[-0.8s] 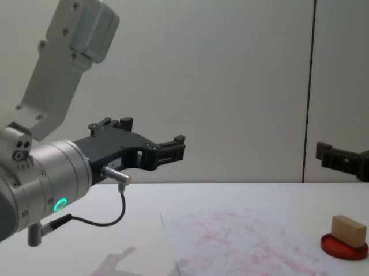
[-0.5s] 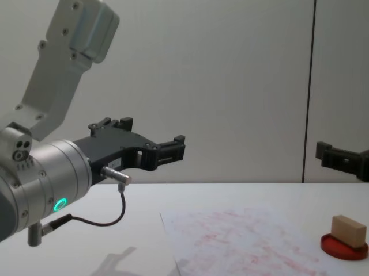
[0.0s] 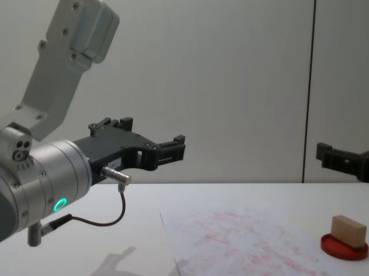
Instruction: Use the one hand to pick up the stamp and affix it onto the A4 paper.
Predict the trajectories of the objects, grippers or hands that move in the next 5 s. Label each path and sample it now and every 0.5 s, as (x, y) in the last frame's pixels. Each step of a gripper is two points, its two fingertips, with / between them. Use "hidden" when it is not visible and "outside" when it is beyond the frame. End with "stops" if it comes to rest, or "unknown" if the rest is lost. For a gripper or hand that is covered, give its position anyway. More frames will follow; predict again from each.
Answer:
wooden block stamp: (349, 232) (349, 232) (349, 232) (349, 232) (349, 232) (347, 231) (338, 217) (320, 222) (315, 242) (314, 260) (314, 261)
right gripper: (321, 151)/(368, 140) (326, 176)/(368, 163) (337, 203)/(368, 188) (336, 220)/(368, 204) (337, 232)/(366, 223) (343, 233)/(360, 229) (336, 220)/(351, 216) (319, 224)/(335, 220) (314, 245)/(331, 240) (313, 263)/(330, 259) (313, 265)/(331, 260)

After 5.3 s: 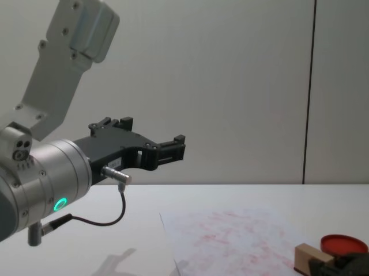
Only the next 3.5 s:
wooden block stamp: (314, 262) (319, 221) (338, 191) (348, 203) (350, 214) (351, 225) (351, 232) (351, 232)
right gripper: (313, 267)/(331, 262) (319, 225)/(336, 221) (338, 193)/(354, 189) (347, 205)/(363, 202) (346, 218)/(365, 213) (342, 231)/(366, 223) (336, 228)/(367, 218) (330, 208)/(368, 194)

